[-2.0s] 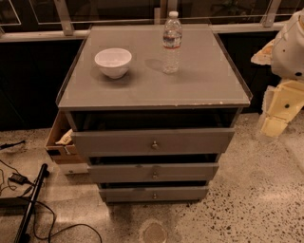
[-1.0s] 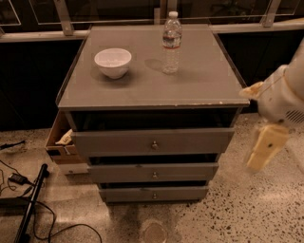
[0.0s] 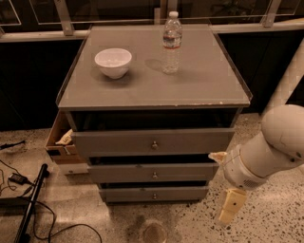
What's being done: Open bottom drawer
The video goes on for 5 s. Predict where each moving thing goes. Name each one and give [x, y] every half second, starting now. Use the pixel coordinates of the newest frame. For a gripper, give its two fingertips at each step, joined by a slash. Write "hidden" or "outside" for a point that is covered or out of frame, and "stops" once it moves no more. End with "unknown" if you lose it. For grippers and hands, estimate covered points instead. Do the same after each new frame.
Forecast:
robot gripper with yellow fingers: [209, 156]/[222, 224] [204, 168]/[216, 234] [200, 180]/[210, 241] [190, 192]/[200, 241] [187, 198]/[199, 241] [186, 200]/[198, 241] [185, 199]/[195, 241] [184, 197]/[190, 241] [183, 194]/[185, 240] [182, 192]/[184, 236] [181, 189]/[183, 231]

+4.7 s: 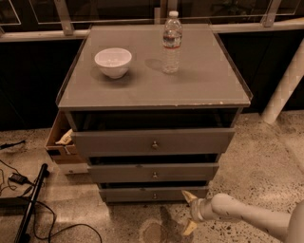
robot gripper with yellow fingers: [182, 191]/[184, 234] [181, 188]/[183, 229] [181, 185]/[182, 226] [180, 184]/[181, 223] [180, 182]/[180, 220] [179, 182]/[179, 217] [179, 183]/[178, 216] [178, 183]/[177, 215] [178, 184]/[177, 216] [179, 184]/[179, 217] [181, 184]/[182, 220]

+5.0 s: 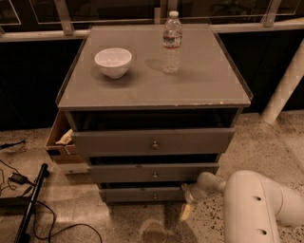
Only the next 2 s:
gray wooden drawer with knob: [153, 191] [153, 196] [153, 201] [153, 206] [153, 212]
robot gripper with yellow fingers: [181, 184]/[182, 220] [184, 189]/[187, 226] [187, 197]/[194, 232] [190, 208]/[201, 237] [194, 218]/[209, 241]

